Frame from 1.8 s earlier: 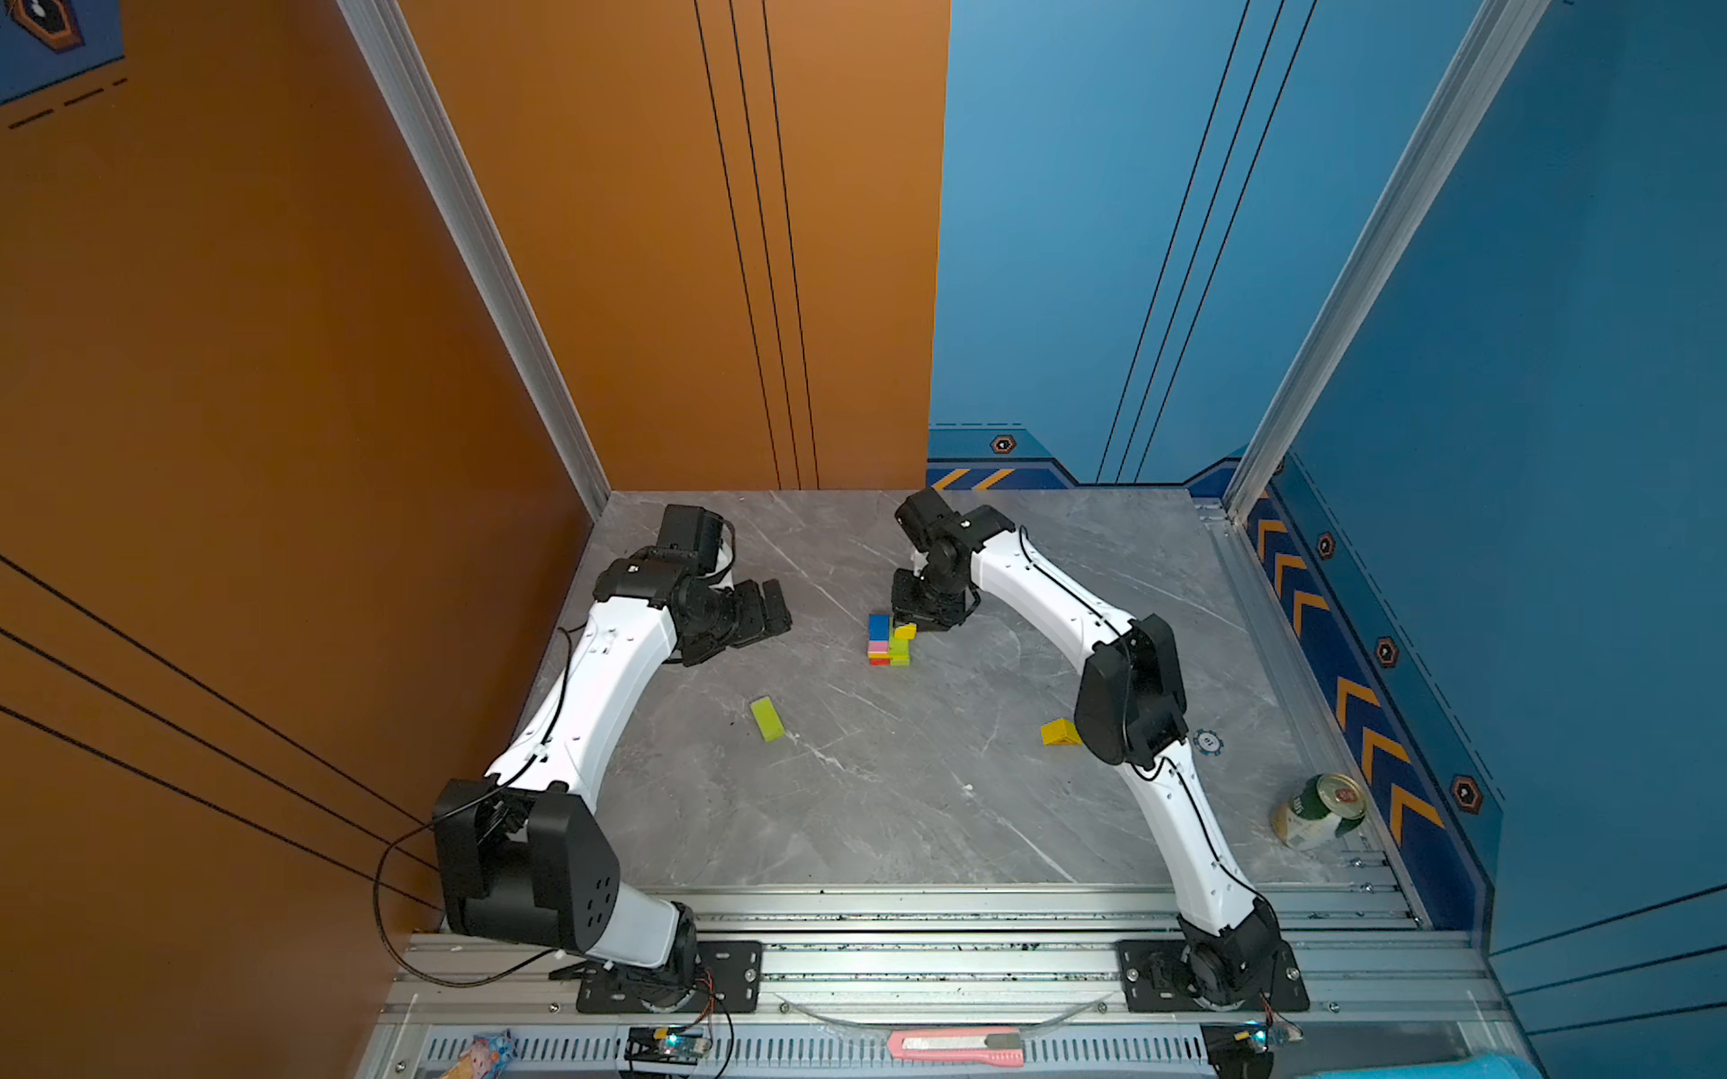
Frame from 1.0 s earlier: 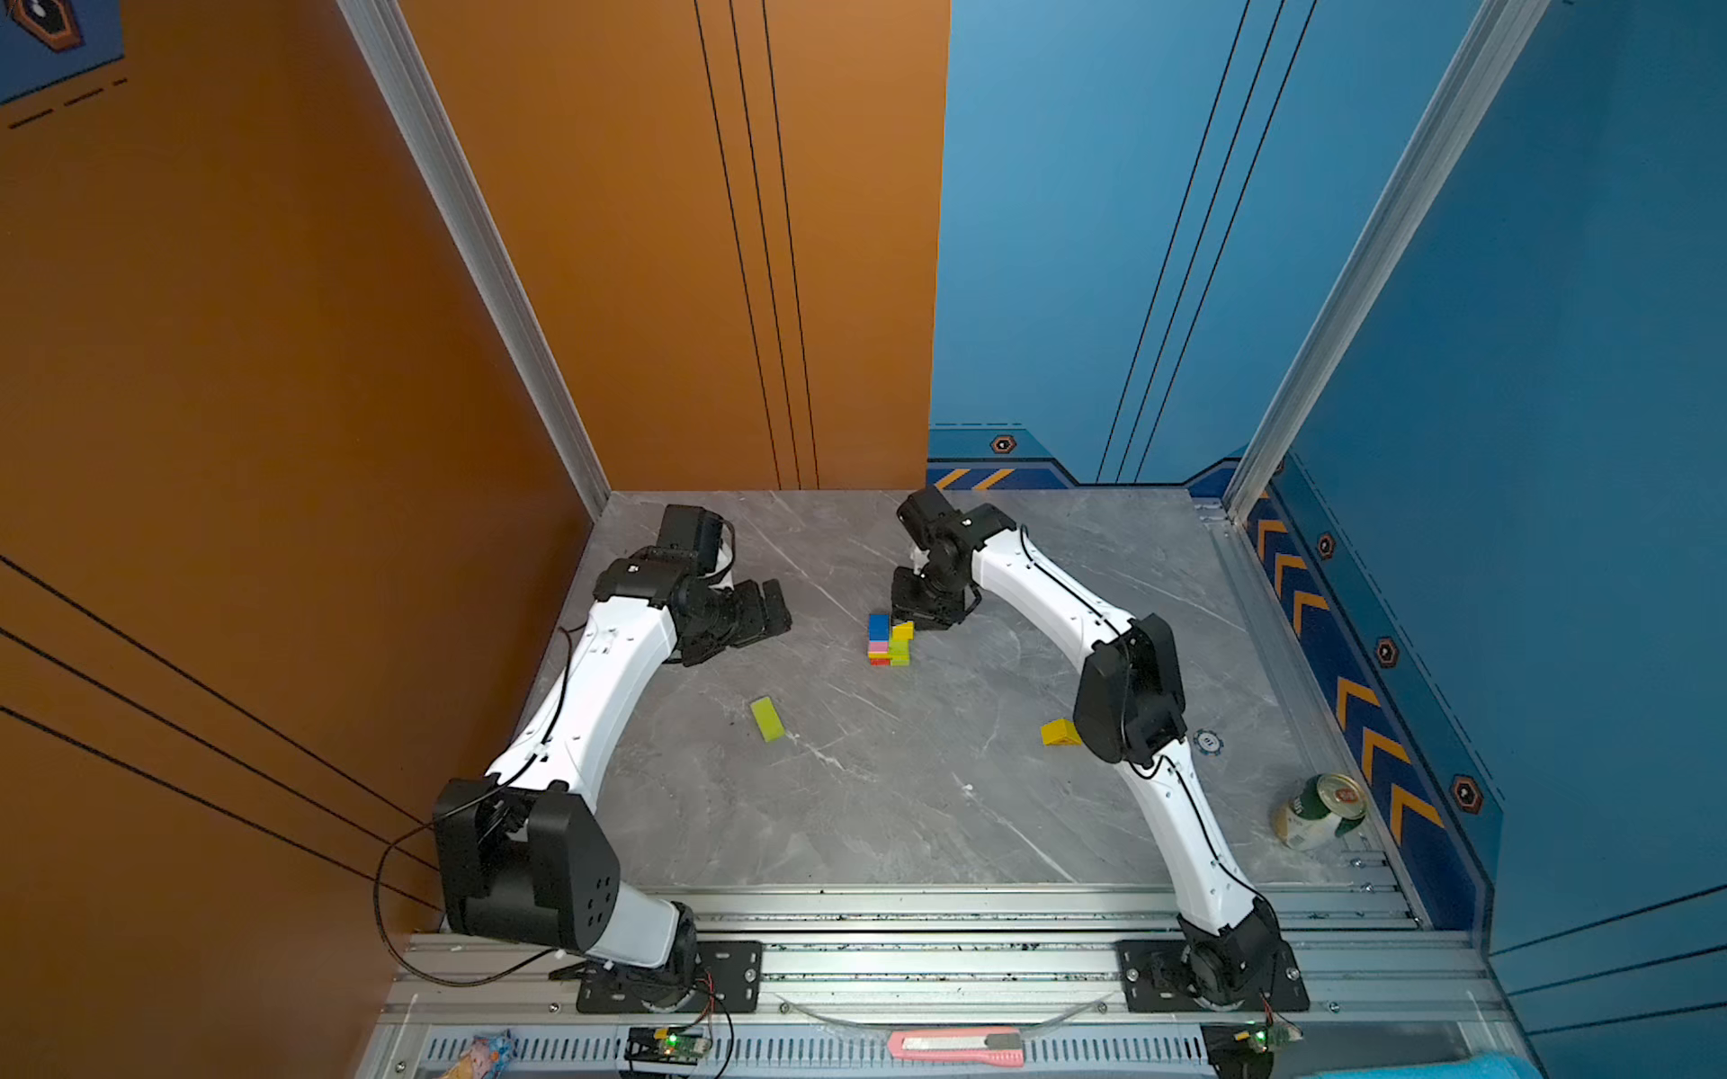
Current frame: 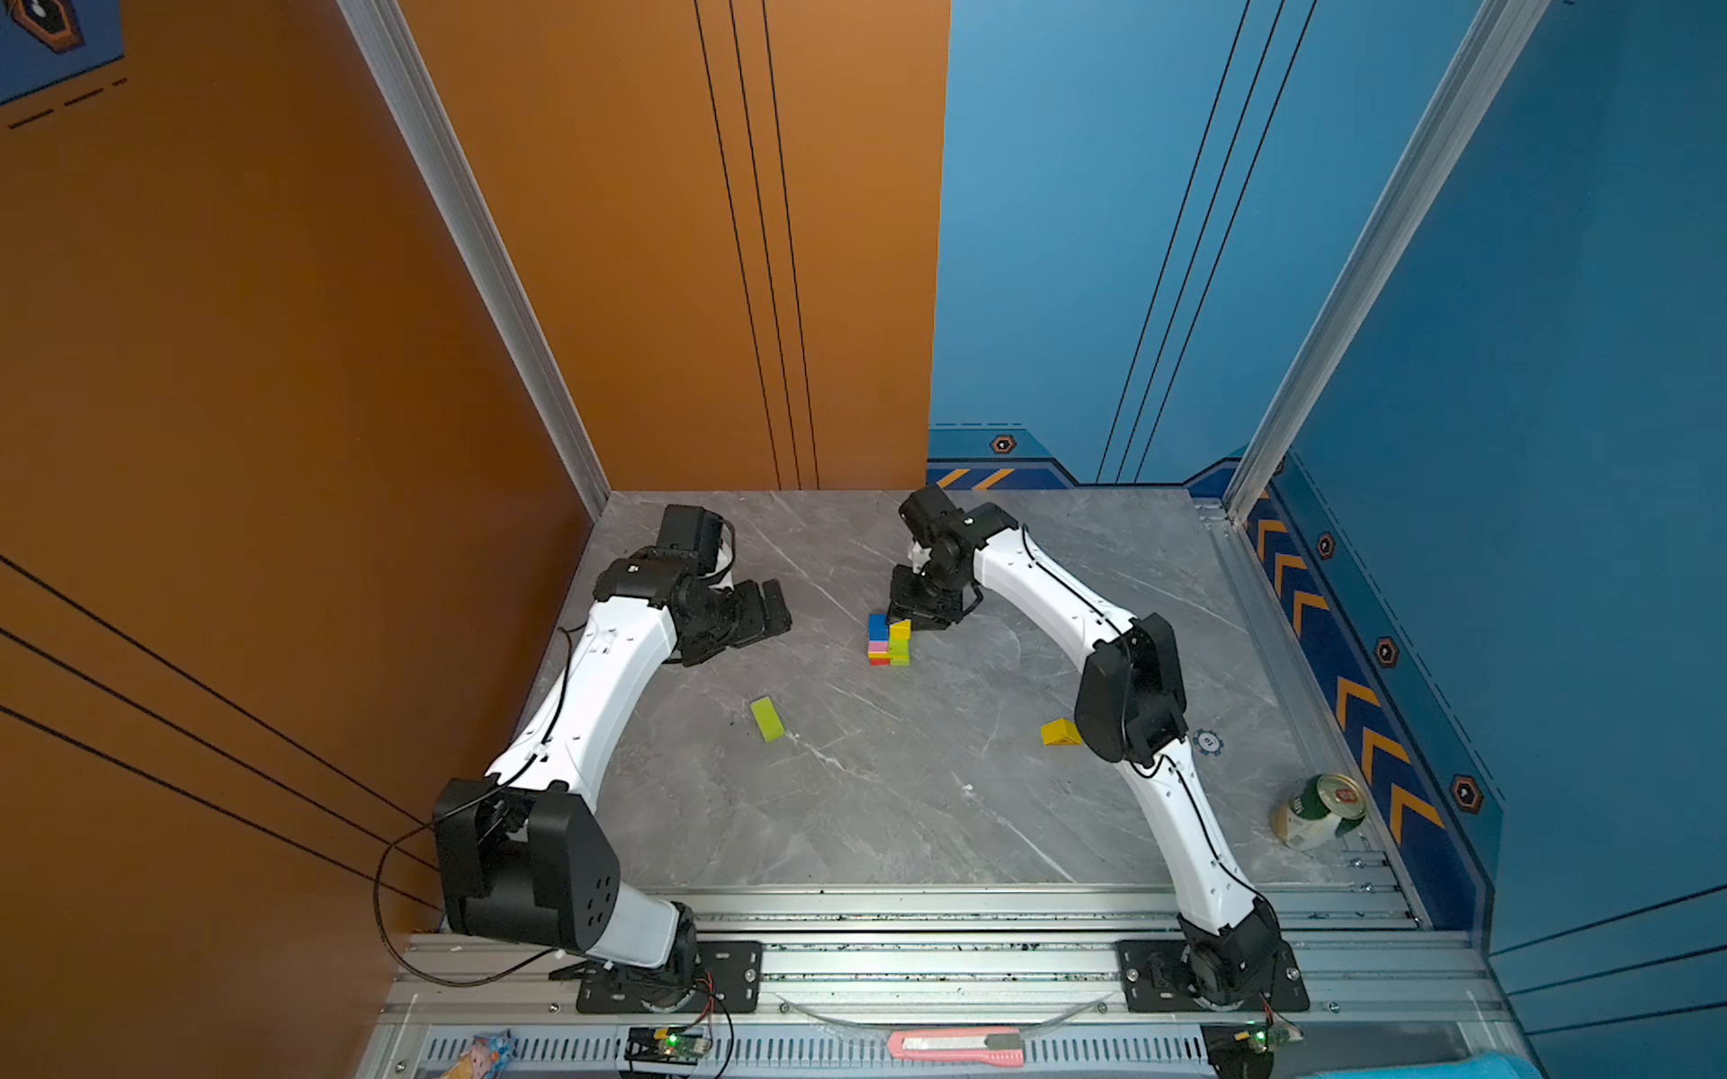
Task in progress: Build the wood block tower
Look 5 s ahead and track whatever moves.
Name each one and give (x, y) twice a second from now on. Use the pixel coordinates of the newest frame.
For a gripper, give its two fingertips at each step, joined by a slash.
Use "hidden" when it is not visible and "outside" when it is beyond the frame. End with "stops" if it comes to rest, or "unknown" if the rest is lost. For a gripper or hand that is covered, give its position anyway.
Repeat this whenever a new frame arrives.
robot's left gripper: (726, 644)/(788, 621) (726, 644)/(788, 620) (726, 644)/(788, 620) (724, 642)/(787, 617) (736, 654)/(800, 632) (730, 719)/(797, 695) (737, 781)/(805, 756) (748, 774)/(813, 751) (745, 769)/(809, 748) (769, 741)/(831, 724) (806, 720)/(867, 707)
robot's right gripper: (888, 620)/(912, 626) (888, 618)/(913, 624) (886, 615)/(910, 622) (889, 611)/(917, 618) (916, 579)/(979, 589) (933, 631)/(1000, 632) (971, 653)/(1041, 651) (975, 654)/(1044, 655) (967, 637)/(1035, 644) (960, 620)/(1025, 631) (970, 610)/(1034, 624)

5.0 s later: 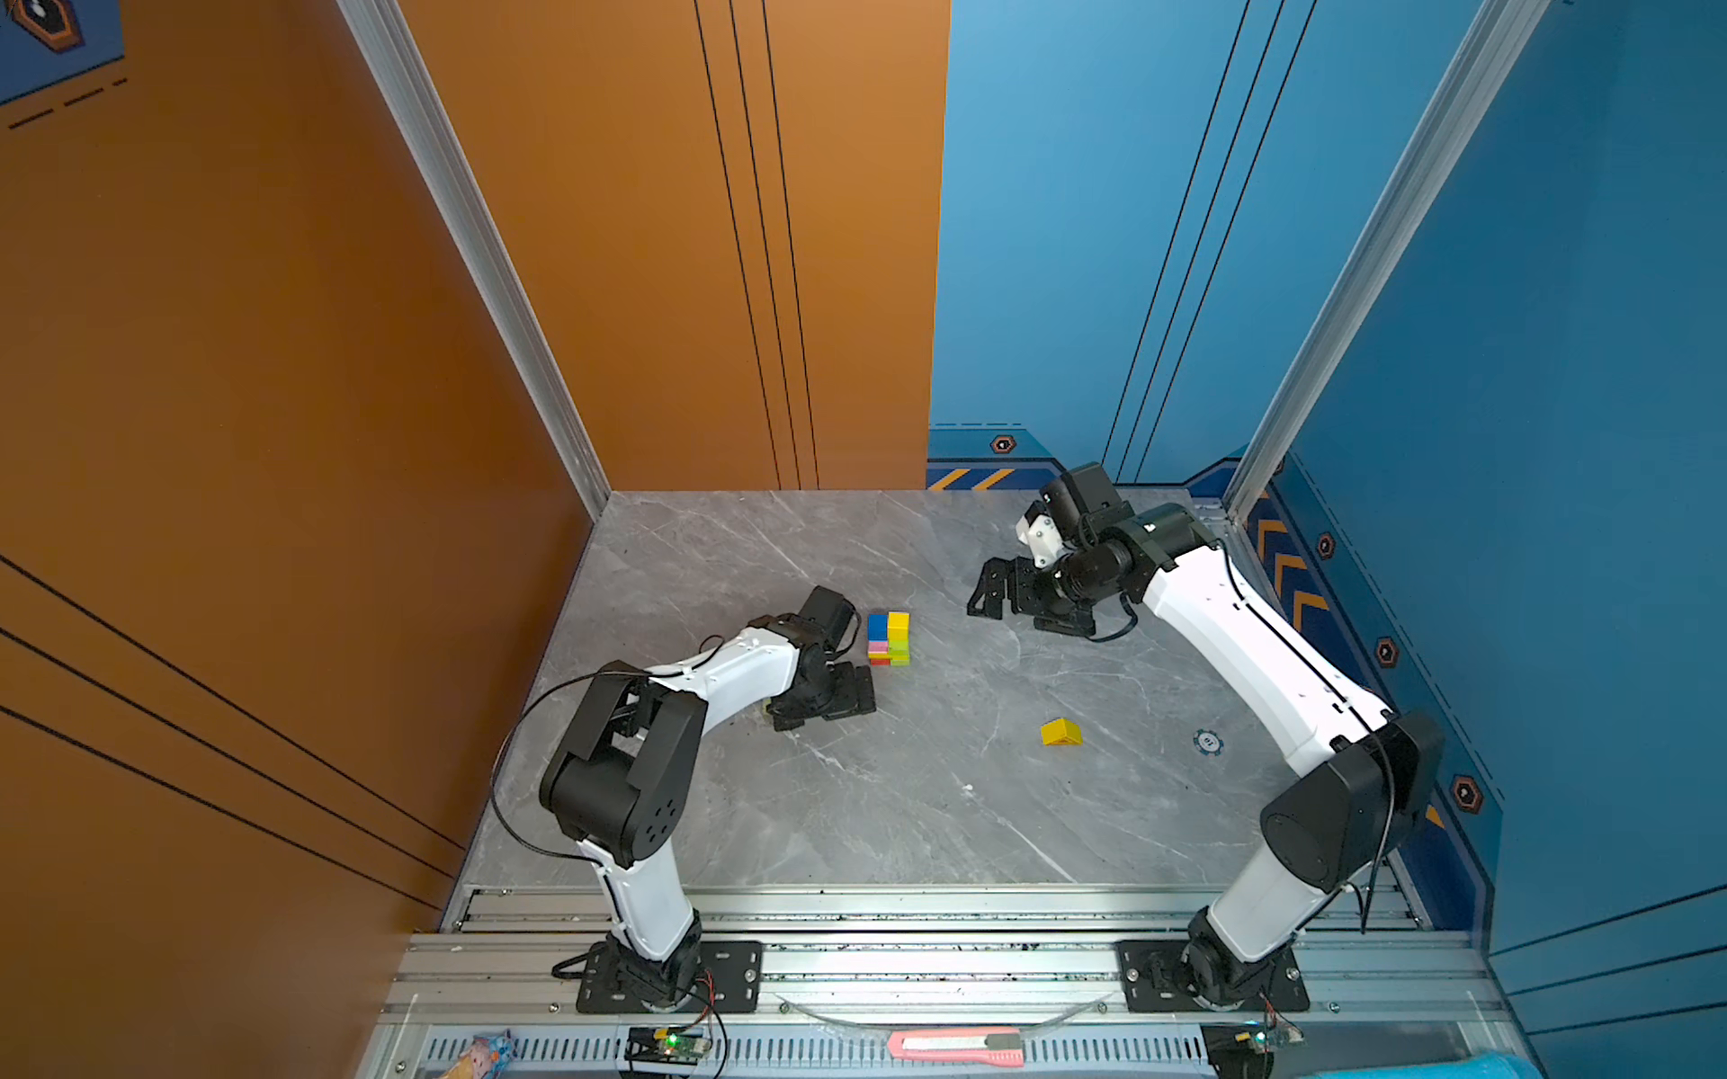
robot's left gripper: (806, 720)/(867, 707) (782, 700)/(847, 690) (750, 704)/(814, 691) (748, 712)/(811, 699) (762, 712)/(815, 704) (769, 710)/(808, 705) (787, 682)/(827, 679) (840, 613)/(881, 612) (869, 615)/(909, 617) stops
robot's right gripper: (970, 610)/(1034, 624) (979, 610)/(1042, 624) (935, 603)/(1001, 608) (930, 598)/(995, 604) (937, 594)/(1003, 602) (940, 596)/(1006, 604) (947, 610)/(1013, 618) (998, 620)/(1066, 631) (1034, 620)/(1103, 636) stops

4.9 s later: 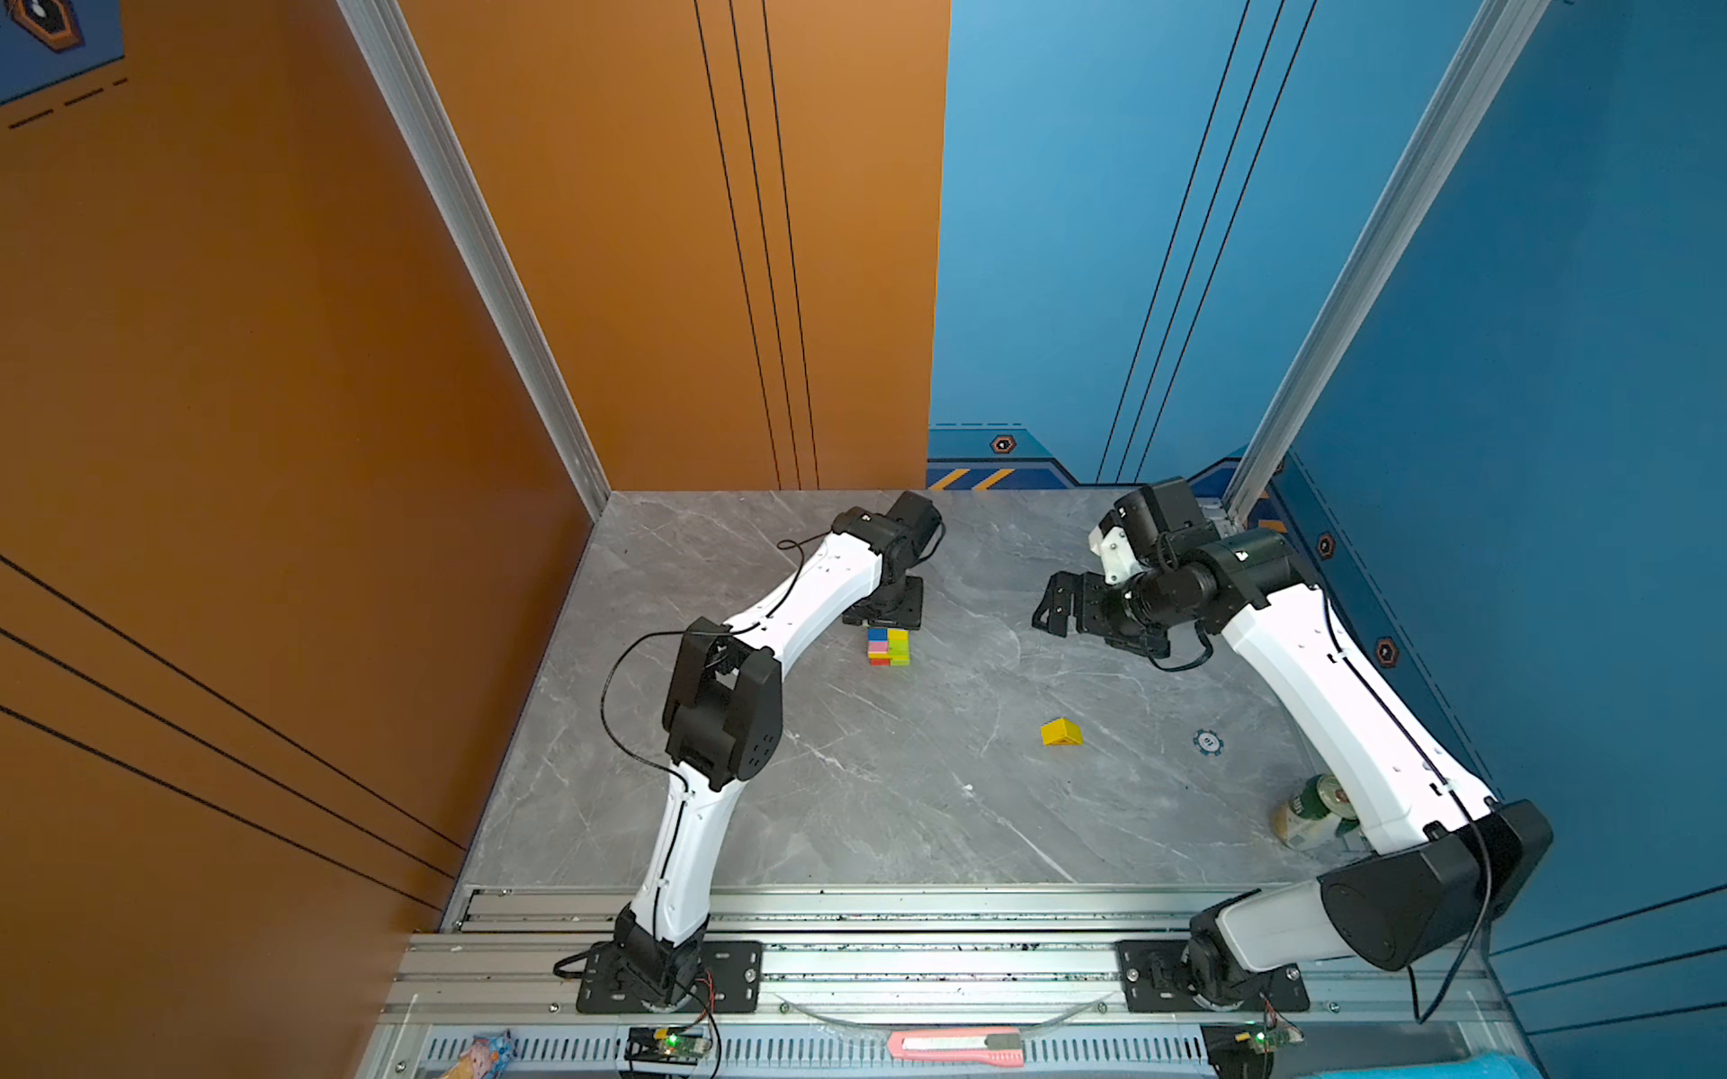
robot's left gripper: (865, 619)/(904, 622) (866, 617)/(905, 619) (867, 617)/(906, 618) (867, 619)/(907, 620) (863, 618)/(912, 618) (862, 588)/(920, 587) (795, 583)/(870, 580) (745, 673)/(819, 665) (751, 717)/(821, 712) (768, 702)/(837, 700) (772, 689)/(840, 686)
robot's right gripper: (1035, 622)/(1104, 639) (1036, 625)/(1105, 642) (1041, 623)/(1110, 641) (1050, 622)/(1118, 642) (1052, 621)/(1120, 642) (1052, 628)/(1120, 649) (1064, 672)/(1134, 697) (1043, 685)/(1108, 717) (1043, 696)/(1087, 732) (1049, 704)/(1084, 742) (1046, 713)/(1073, 746)

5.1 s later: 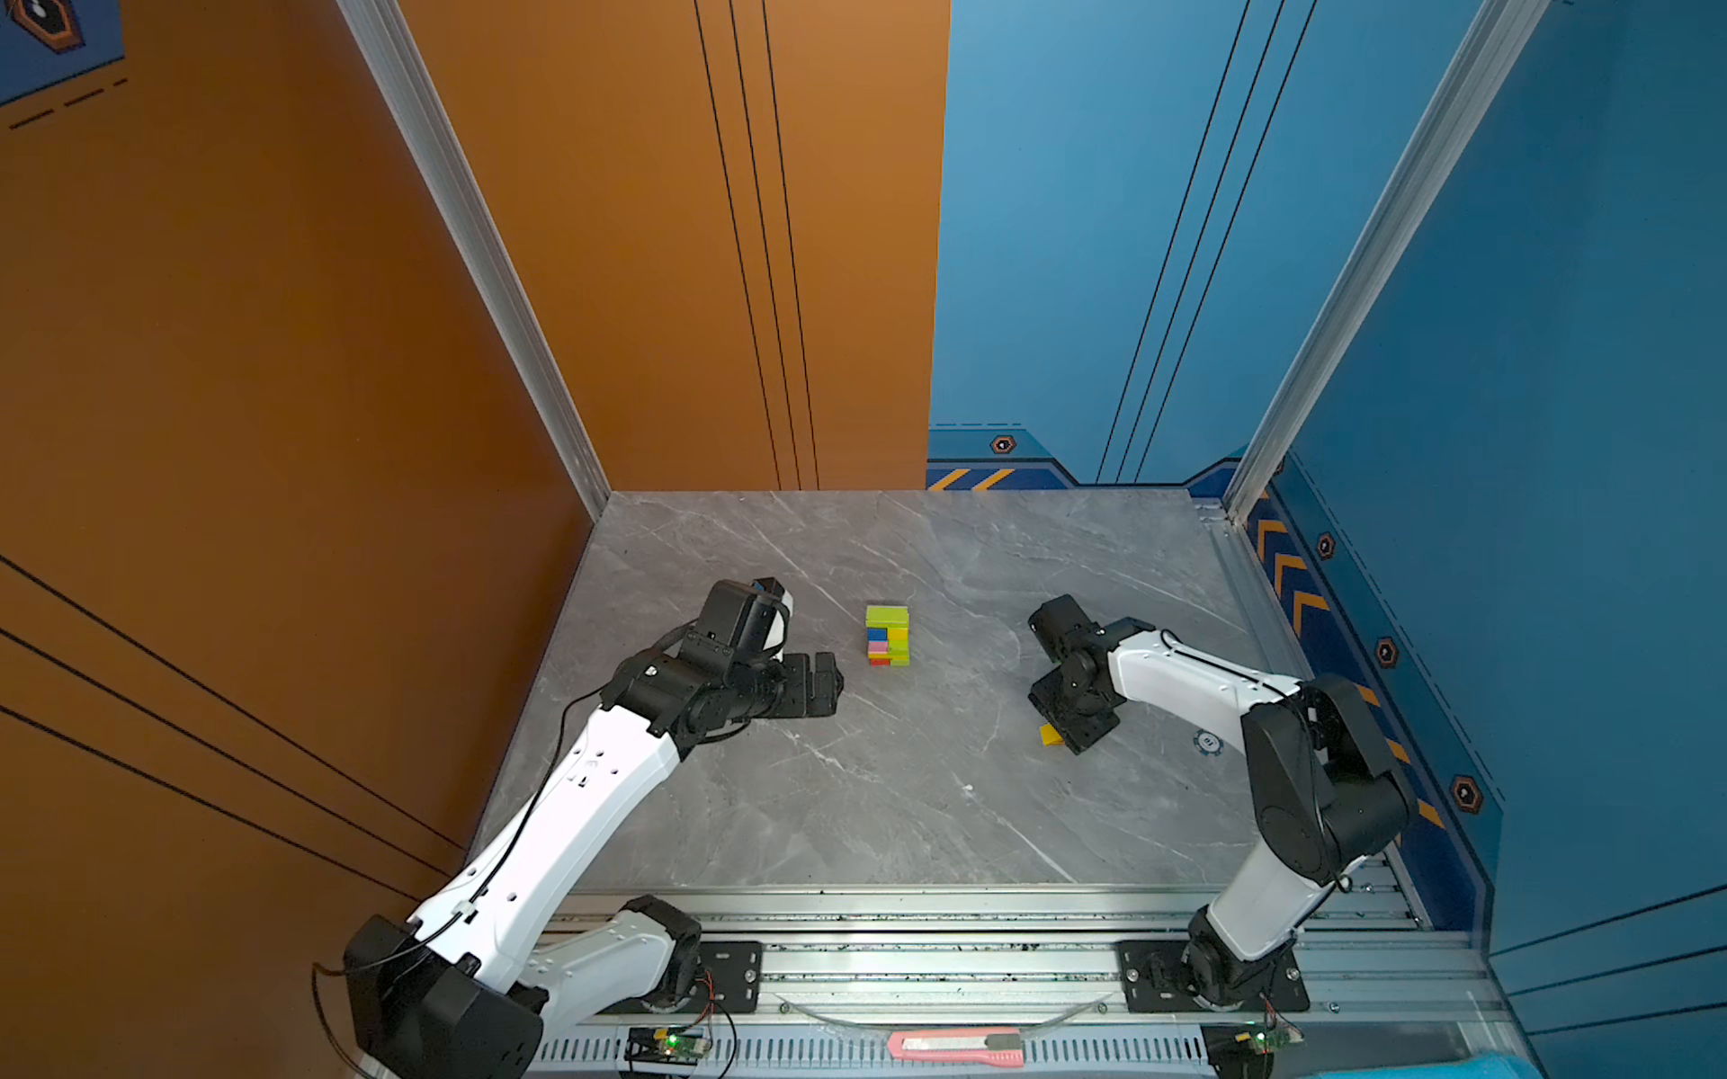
yellow triangular block: (1061, 731) (1058, 734) (1052, 731) (993, 669) hidden hidden hidden hidden hidden hidden hidden
robot's left gripper: (772, 687)/(840, 683) (773, 685)/(840, 680) (769, 682)/(835, 677) (753, 682)/(821, 674) (736, 681)/(803, 668) (725, 670)/(792, 654) (722, 663)/(789, 648) stops
robot's right gripper: (1046, 714)/(1071, 744) (1050, 724)/(1066, 743) (1045, 724)/(1061, 739) (985, 662)/(1004, 670) (912, 612)/(933, 615) (890, 607)/(912, 608) (882, 613)/(903, 613) stops

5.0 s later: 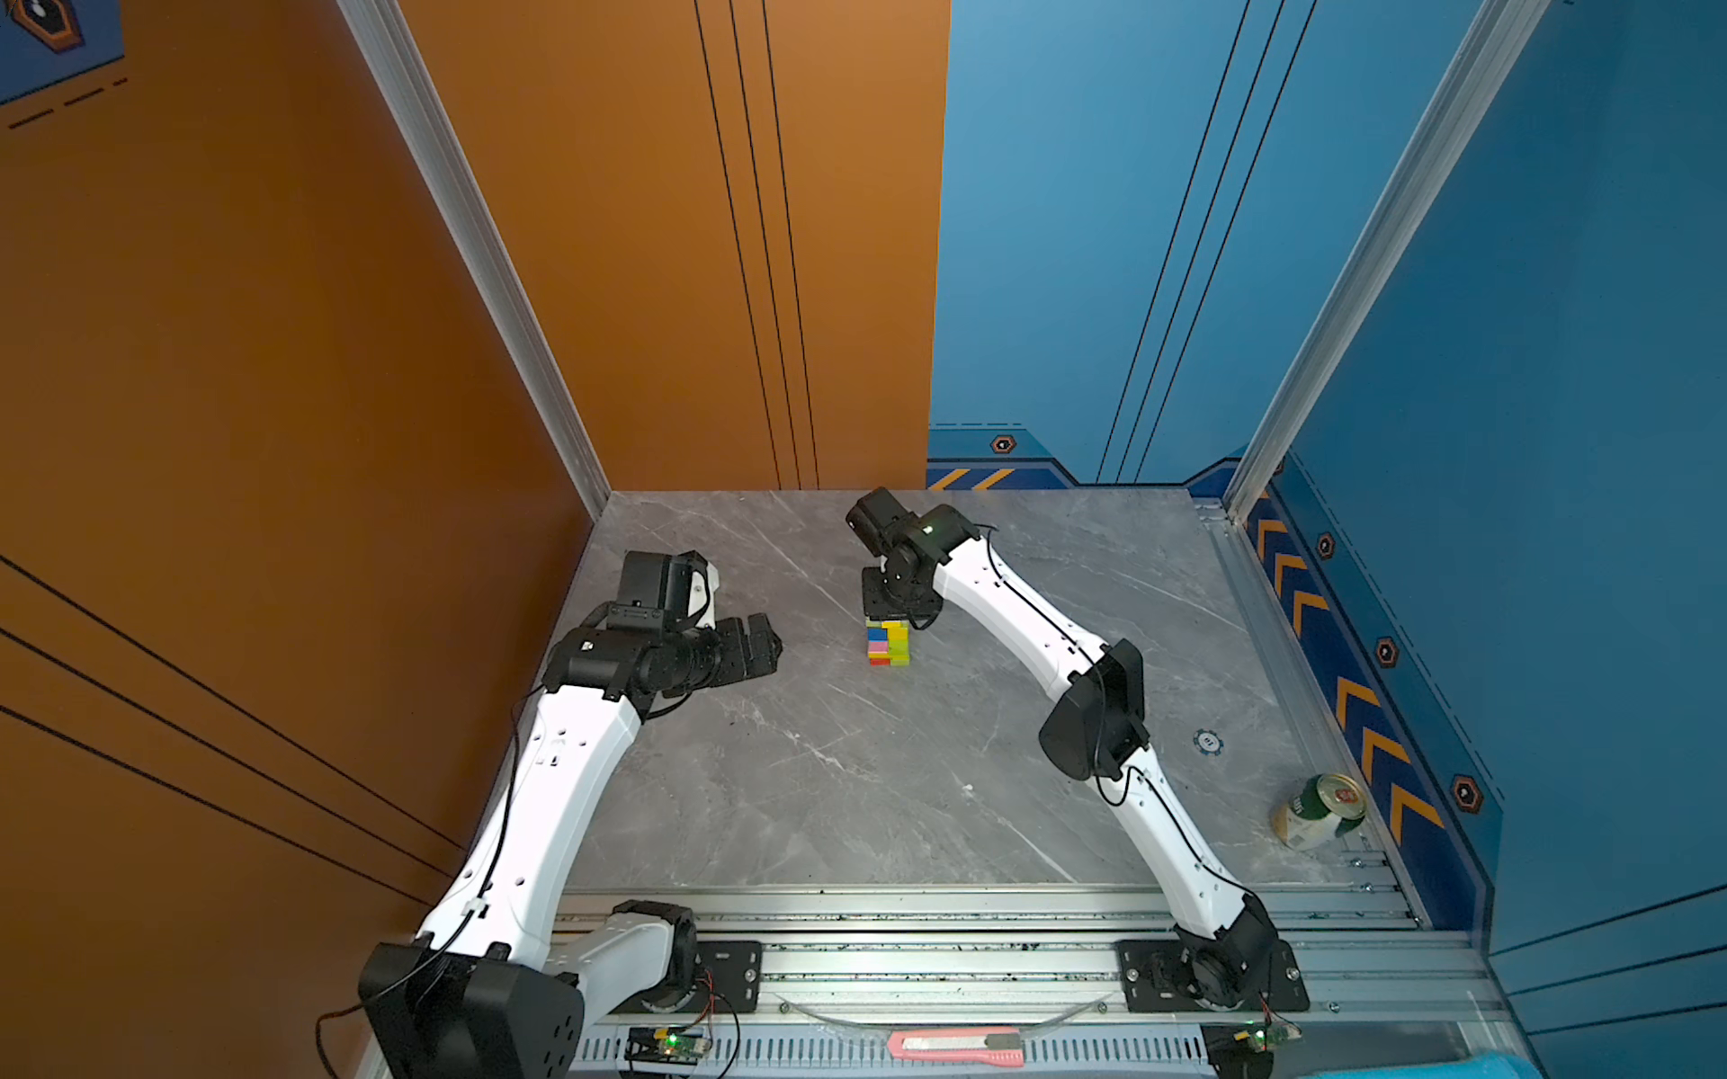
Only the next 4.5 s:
robot's left gripper: (713, 664)/(779, 647) (713, 665)/(778, 647) (709, 668)/(776, 649) (702, 671)/(769, 652) (698, 674)/(766, 656) (696, 682)/(764, 663) (715, 666)/(782, 649) (806, 632)/(859, 635) (849, 603)/(892, 610) (857, 596)/(895, 607)
robot's right gripper: (877, 611)/(903, 611) (875, 612)/(904, 611) (871, 615)/(899, 614) (871, 614)/(899, 614) (863, 620)/(892, 620) (863, 625)/(894, 625) (879, 604)/(953, 606) (1002, 626)/(1077, 644) (1037, 632)/(1106, 658) (1029, 622)/(1096, 649)

